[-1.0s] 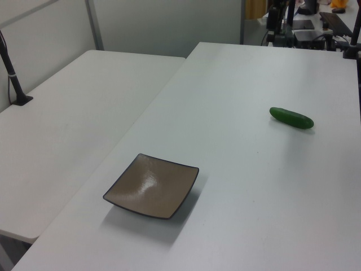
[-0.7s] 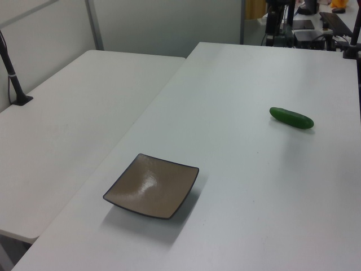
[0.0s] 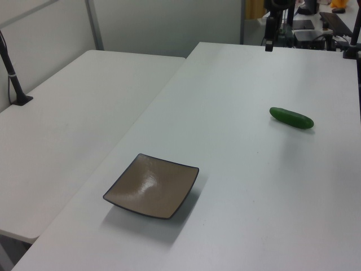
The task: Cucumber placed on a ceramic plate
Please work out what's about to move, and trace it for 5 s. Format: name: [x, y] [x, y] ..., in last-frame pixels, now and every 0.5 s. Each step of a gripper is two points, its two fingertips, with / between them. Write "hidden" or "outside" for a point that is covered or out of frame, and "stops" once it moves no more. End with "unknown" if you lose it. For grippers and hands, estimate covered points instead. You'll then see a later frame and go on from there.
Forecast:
green cucumber: [292, 118] [292, 118] [292, 118] [292, 118] [292, 118] [292, 118] [292, 118] [291, 117] [289, 102] [281, 78] [267, 63]
gripper: [275, 42]/[269, 52] [278, 52]/[273, 63] [279, 75]/[274, 86] [285, 88]/[279, 99] [289, 101]/[284, 113] [290, 106]/[283, 118] [291, 112]/[285, 123] [289, 116]/[286, 122] [288, 105]/[284, 110] [280, 78]/[276, 83] [264, 60]/[260, 64]

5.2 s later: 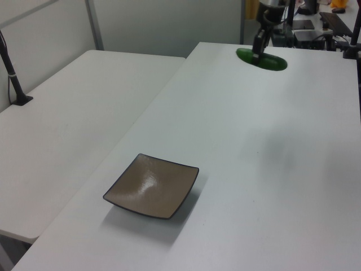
green cucumber: [262, 59] [233, 71] [191, 107] [168, 136] [157, 160] [153, 178] [150, 184] stops
gripper: [257, 60]/[253, 64] [231, 70]/[227, 75] [186, 107]/[182, 111] [161, 133]/[157, 138] [153, 161]/[148, 166] [154, 169]/[147, 178] [153, 145]/[144, 157] [190, 84]/[179, 91] [240, 55]/[228, 62] [286, 35]/[273, 43] [289, 34]/[279, 43]

